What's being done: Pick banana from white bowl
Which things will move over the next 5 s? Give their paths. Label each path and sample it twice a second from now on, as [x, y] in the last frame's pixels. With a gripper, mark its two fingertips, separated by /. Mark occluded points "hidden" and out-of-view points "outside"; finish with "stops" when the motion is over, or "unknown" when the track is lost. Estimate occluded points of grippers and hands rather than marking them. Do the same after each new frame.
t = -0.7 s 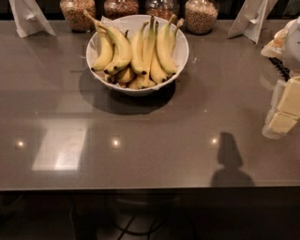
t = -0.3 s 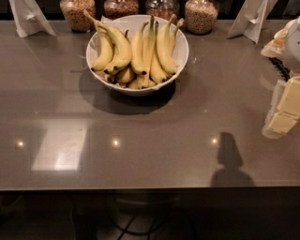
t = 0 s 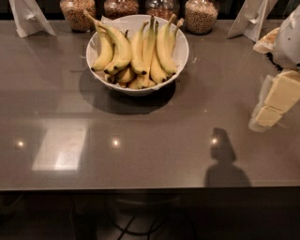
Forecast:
robot gripper: [256, 128]/[255, 48] [218, 113]/[232, 41] [181, 96]/[202, 32] [156, 82]/[177, 24] [150, 76]/[172, 23] [143, 56]/[166, 23] [144, 52]/[167, 29] [147, 56]/[170, 36] [151, 60]/[173, 42] [153, 62]/[174, 45] [153, 62]/[172, 47]

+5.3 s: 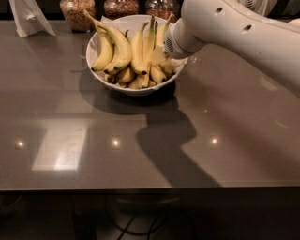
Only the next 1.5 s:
yellow banana: [163, 46] [162, 43] [162, 31] [162, 23]
robot gripper: [153, 62]/[171, 48] [155, 59]/[169, 48] [157, 47]/[169, 37] [158, 39]/[169, 29]

